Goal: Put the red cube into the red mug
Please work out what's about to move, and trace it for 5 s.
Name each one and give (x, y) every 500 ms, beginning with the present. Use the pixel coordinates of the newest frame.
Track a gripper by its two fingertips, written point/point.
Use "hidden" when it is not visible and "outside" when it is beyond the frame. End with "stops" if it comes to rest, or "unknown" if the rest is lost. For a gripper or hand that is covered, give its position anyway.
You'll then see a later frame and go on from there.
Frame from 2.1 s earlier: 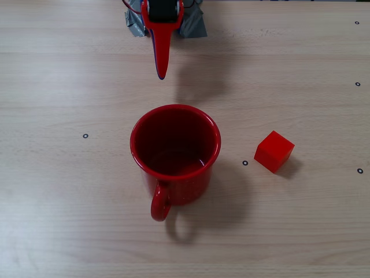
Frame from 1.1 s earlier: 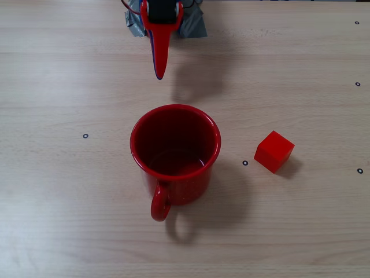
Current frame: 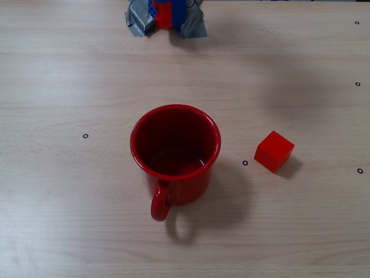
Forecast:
red cube: (274, 152) (274, 152) (274, 152) (274, 152) (274, 152) (274, 152) (274, 152) (273, 151) (273, 151) (265, 140) (269, 90)
gripper: outside (256, 36)/(261, 35) (255, 68)/(260, 68) (254, 103)/(269, 114) (258, 107)/(306, 139) (260, 120)/(322, 158) (260, 135)/(311, 168) (260, 139)/(291, 163) (260, 141)/(281, 161) (251, 128)/(273, 149) (252, 77)/(278, 95)

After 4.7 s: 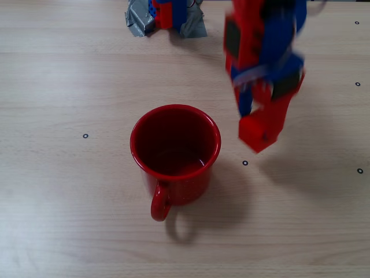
red cube: (258, 131) (274, 61) (227, 82) (183, 104) (178, 116) (168, 148) (163, 163) stops
gripper: (245, 118)/(267, 140) (255, 49)/(284, 63) (214, 72)/(232, 85) (175, 96)/(183, 106) (170, 108)/(177, 118) (171, 115)/(177, 124) (172, 109)/(174, 113) (168, 80)/(169, 81) outside outside (158, 66)/(158, 63)

